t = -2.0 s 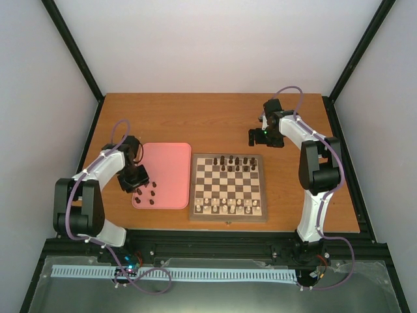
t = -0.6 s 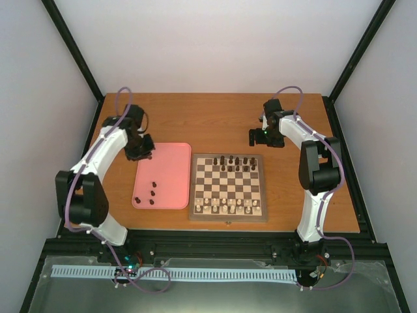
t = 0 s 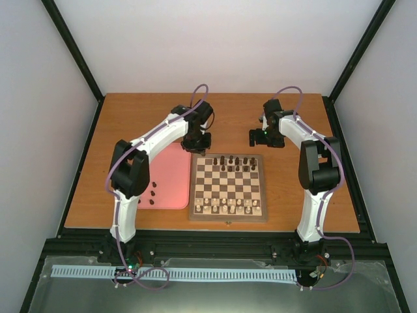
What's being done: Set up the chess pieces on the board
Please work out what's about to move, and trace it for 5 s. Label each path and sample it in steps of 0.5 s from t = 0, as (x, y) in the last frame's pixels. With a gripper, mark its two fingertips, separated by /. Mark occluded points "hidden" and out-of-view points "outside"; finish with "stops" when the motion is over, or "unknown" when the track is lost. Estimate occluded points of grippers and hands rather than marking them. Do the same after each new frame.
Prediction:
dark chess knight: (203, 153) (206, 156) (208, 158) stops
robot's left gripper: (202, 153)/(204, 153) (206, 158)/(207, 158) (208, 159)/(209, 159) (207, 160)/(209, 160) (206, 161)/(210, 161) (207, 161)/(210, 161) (208, 161)/(211, 162) (206, 166)/(210, 166) (191, 157)/(202, 158) (140, 173)/(163, 166) (128, 200)/(145, 190)

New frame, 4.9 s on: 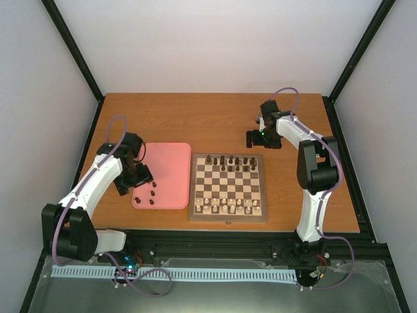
dark chess rook: (137, 200) (137, 200) (138, 200) (140, 195) (173, 172) (195, 158) (199, 160) stops
robot's left gripper: (129, 192)/(148, 183) (132, 207)/(145, 200) (135, 203)/(142, 198) (138, 195)/(140, 194) (163, 161)/(165, 161) (196, 158)/(198, 157) (199, 160)/(200, 160) (199, 160)/(201, 160) (198, 161)/(204, 160) stops

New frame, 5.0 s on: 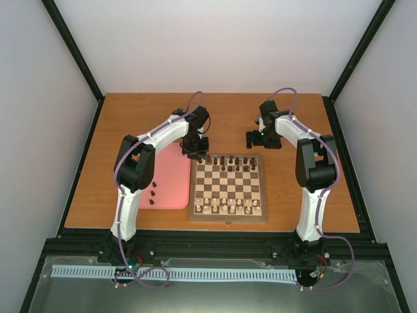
dark chess pawn: (154, 185) (154, 185) (154, 185) (154, 185) (154, 185) (154, 185) (160, 175) (179, 169) (214, 168) stops
robot's left gripper: (199, 160)/(205, 159) (198, 159)/(205, 158) (165, 154)/(177, 152) (149, 177)/(157, 175) (151, 186)/(158, 184) (153, 186)/(157, 185) (154, 185)/(156, 184) (185, 166)/(187, 166) (215, 171)/(217, 171) (214, 172)/(216, 173) (216, 169)/(218, 169)

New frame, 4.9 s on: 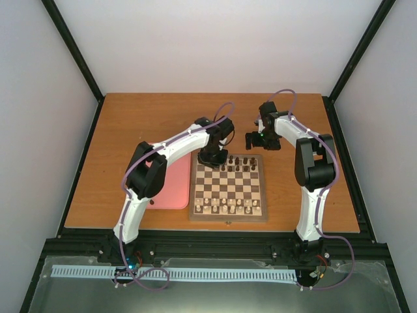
dark chess pawn: hidden hidden hidden hidden hidden (152, 193) (152, 193) (153, 192) (155, 183) (189, 168) (205, 165)
robot's left gripper: (216, 169)/(217, 169) (216, 170)/(218, 170) (215, 168)/(219, 169) (211, 167)/(218, 169) (172, 151)/(184, 151) (148, 190)/(160, 186) (148, 197)/(158, 193) (151, 197)/(157, 194) (156, 188)/(158, 187) (189, 168)/(191, 168) (205, 166)/(207, 166)

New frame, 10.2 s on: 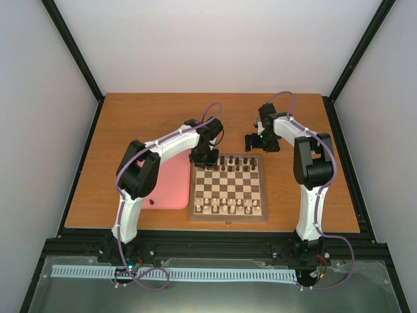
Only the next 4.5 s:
dark chess pawn: (152, 202) (152, 202) (152, 202) (152, 202) (152, 202) (152, 202) (155, 199) (163, 190) (170, 181) (187, 172)
robot's left gripper: (206, 169)/(212, 169) (202, 165)/(210, 167) (176, 161)/(197, 164) (140, 202)/(161, 196) (149, 205)/(160, 201) (150, 208)/(158, 204) (149, 206)/(155, 203) (151, 201)/(153, 201) (164, 179)/(165, 178) (188, 172)/(190, 172)
robot's right gripper: (246, 151)/(266, 152) (246, 151)/(266, 152) (246, 151)/(266, 152) (246, 151)/(266, 152) (246, 152)/(266, 152) (246, 152)/(266, 152) (246, 152)/(266, 152) (246, 152)/(266, 152) (251, 146)/(273, 146) (259, 125)/(282, 125)

